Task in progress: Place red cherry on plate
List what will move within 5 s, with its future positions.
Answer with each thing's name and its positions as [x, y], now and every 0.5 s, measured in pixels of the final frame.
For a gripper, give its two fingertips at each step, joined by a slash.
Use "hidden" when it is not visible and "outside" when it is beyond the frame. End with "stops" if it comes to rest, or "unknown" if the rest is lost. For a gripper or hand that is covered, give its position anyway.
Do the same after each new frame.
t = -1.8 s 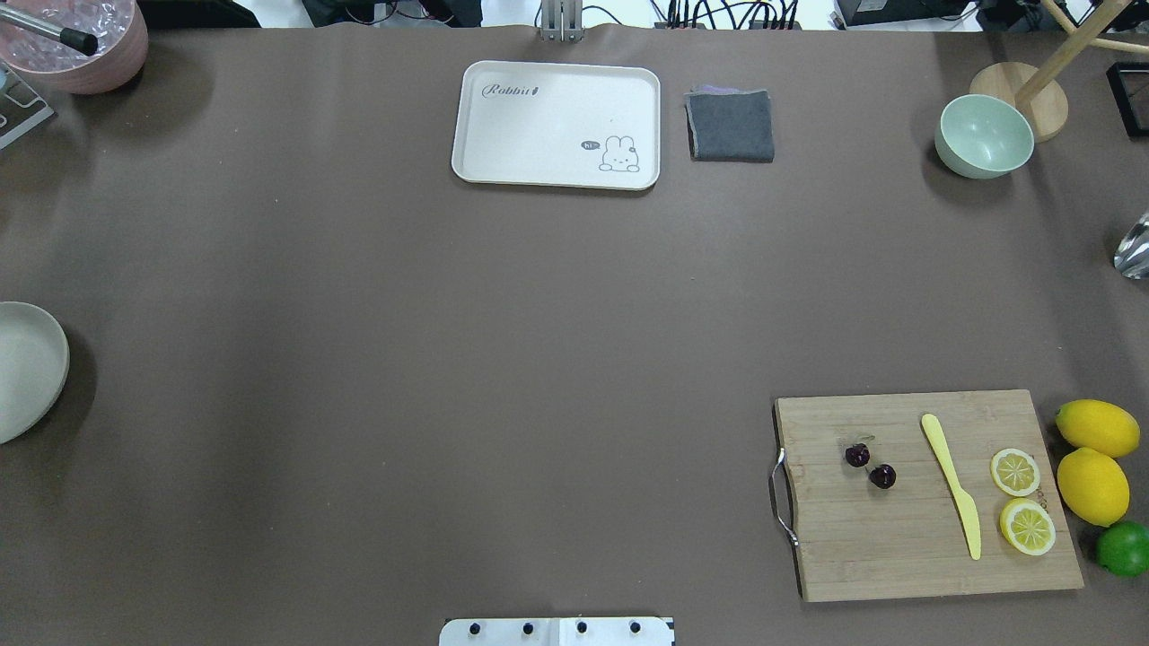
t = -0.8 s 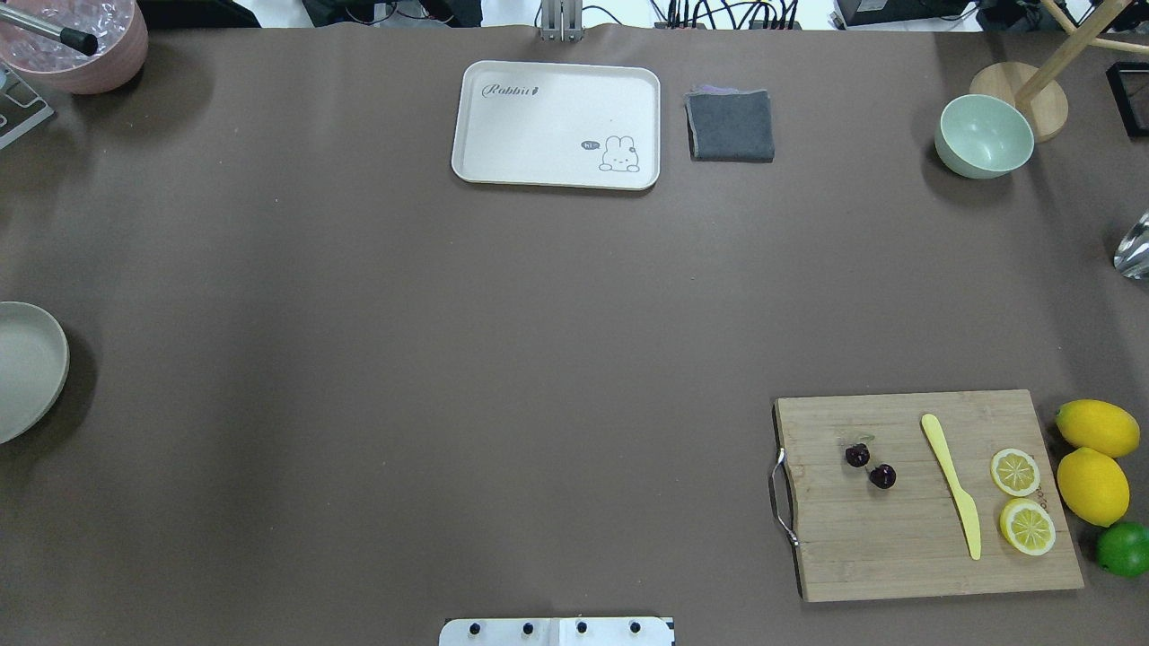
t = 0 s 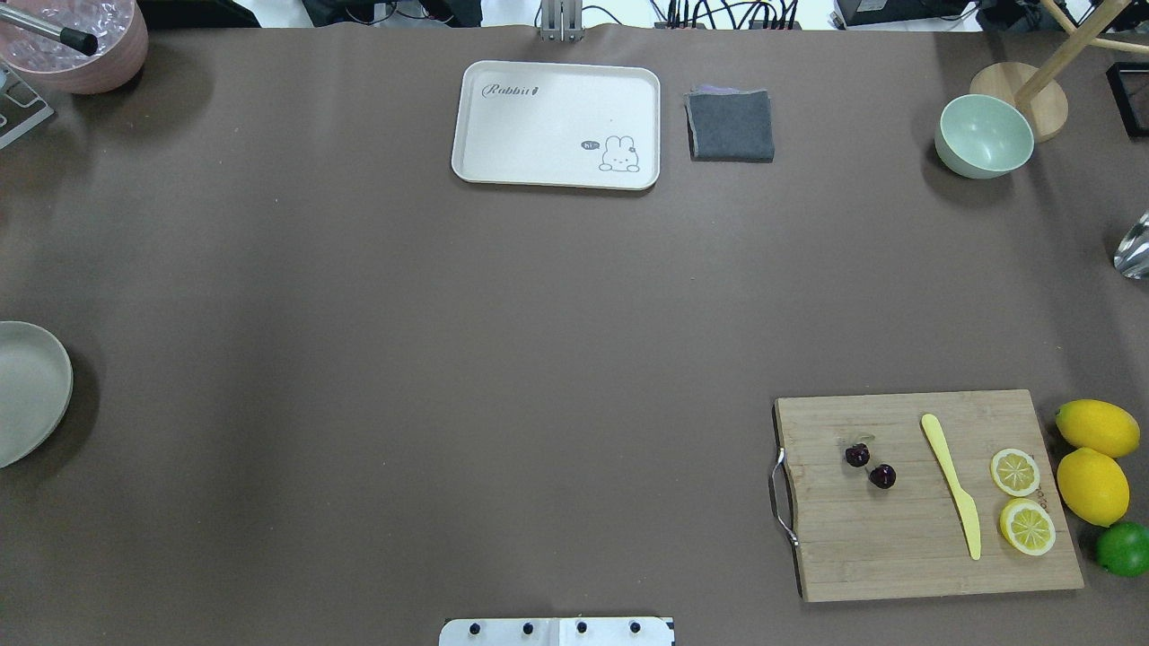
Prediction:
round cream plate: [0, 395] [101, 333] [263, 282] [424, 231] [483, 260] [530, 298] [558, 322] stops
robot's left gripper: outside outside/[1, 301] [163, 213]/[165, 213] [356, 225]/[358, 225] [484, 284]/[487, 284] [496, 312]/[499, 312] [482, 319]/[485, 319] [452, 316]/[489, 317] [409, 283]/[469, 282] [382, 233]/[441, 236] [338, 225]/[396, 237]
robot's right gripper: outside outside outside outside outside [1124, 220]/outside [1034, 237]/[1103, 241] [981, 248]/[1050, 252] [884, 289]/[956, 292] [829, 348]/[899, 347] [833, 402]/[900, 396]

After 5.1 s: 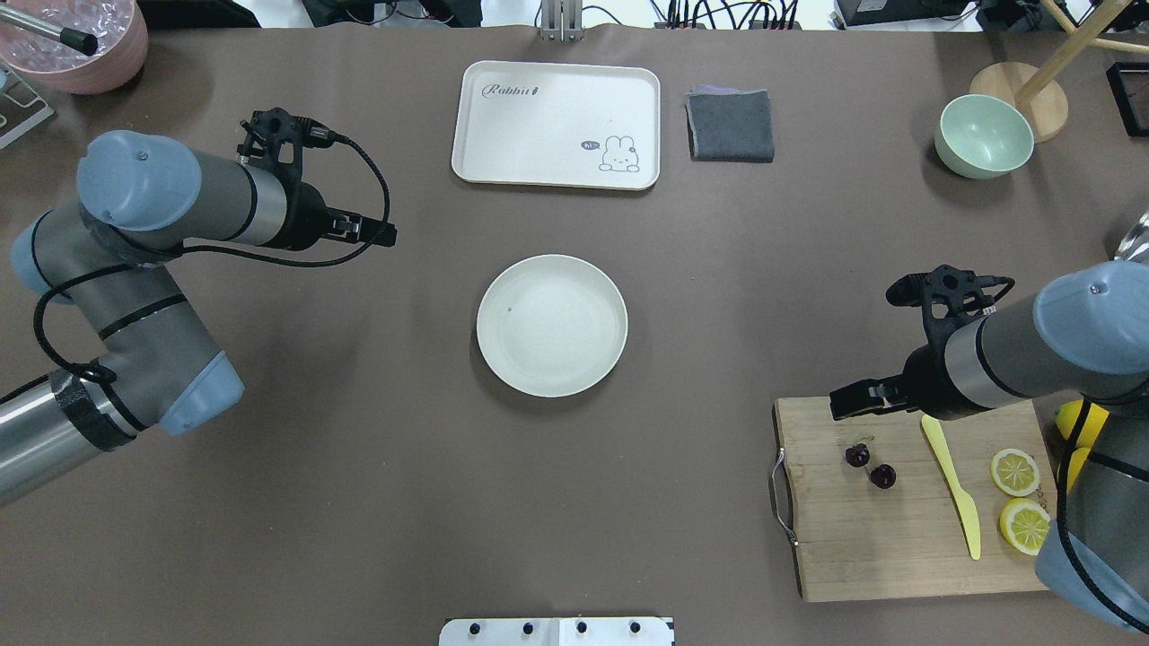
pair of dark red cherries: [871, 465] [871, 465] [871, 465] [875, 456] [877, 426] [786, 361] [667, 312] [587, 297] [559, 319] [553, 330] [553, 330]
robot's left gripper: [336, 225]/[394, 237] [326, 227]/[384, 239] [326, 228]/[383, 240] [326, 229]/[383, 241] [328, 228]/[385, 240] [306, 208]/[364, 217] [269, 187]/[327, 200] [250, 177]/[308, 190] [237, 168]/[295, 184] [233, 170]/[291, 186] [187, 162]/[248, 177]
robot's right gripper: [835, 409]/[902, 402] [833, 442]/[897, 432] [832, 451]/[885, 443] [847, 448]/[864, 445] [853, 415]/[870, 413] [762, 344]/[781, 344] [642, 297]/[660, 297] [569, 281]/[585, 282] [543, 307]/[560, 308] [525, 304]/[579, 313] [616, 276]/[687, 292]

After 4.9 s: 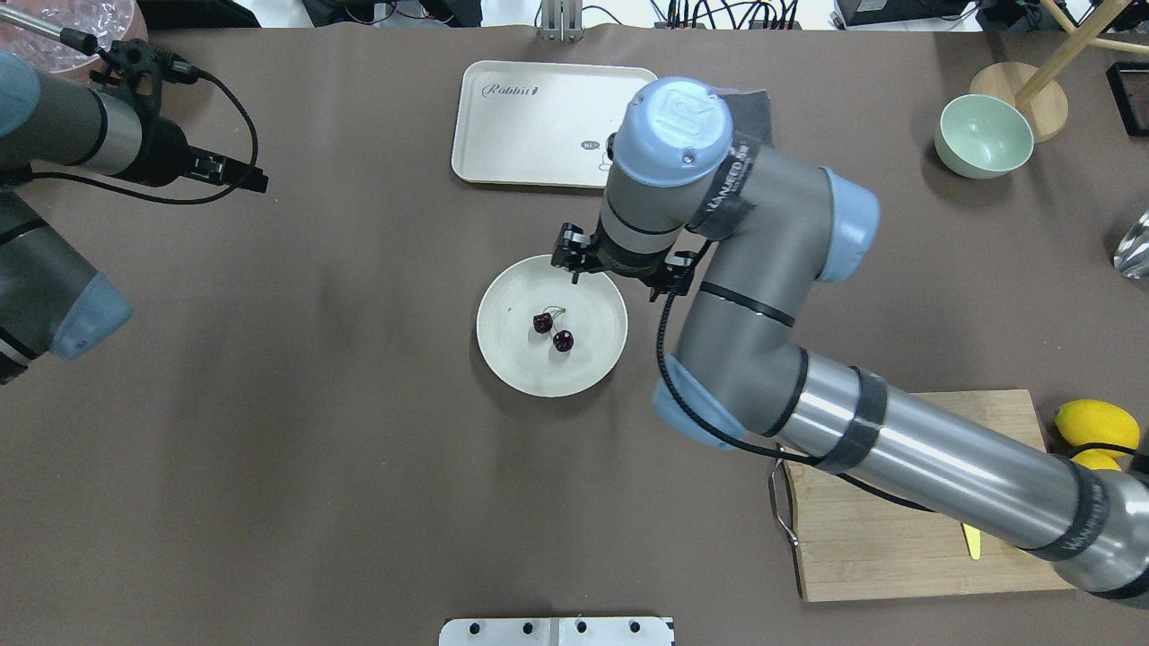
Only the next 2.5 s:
robot's left gripper: [201, 168]/[261, 184] [53, 108]/[117, 127] outside outside outside outside
robot's right gripper: [587, 278]/[657, 294] [821, 231]/[898, 245] outside outside outside outside

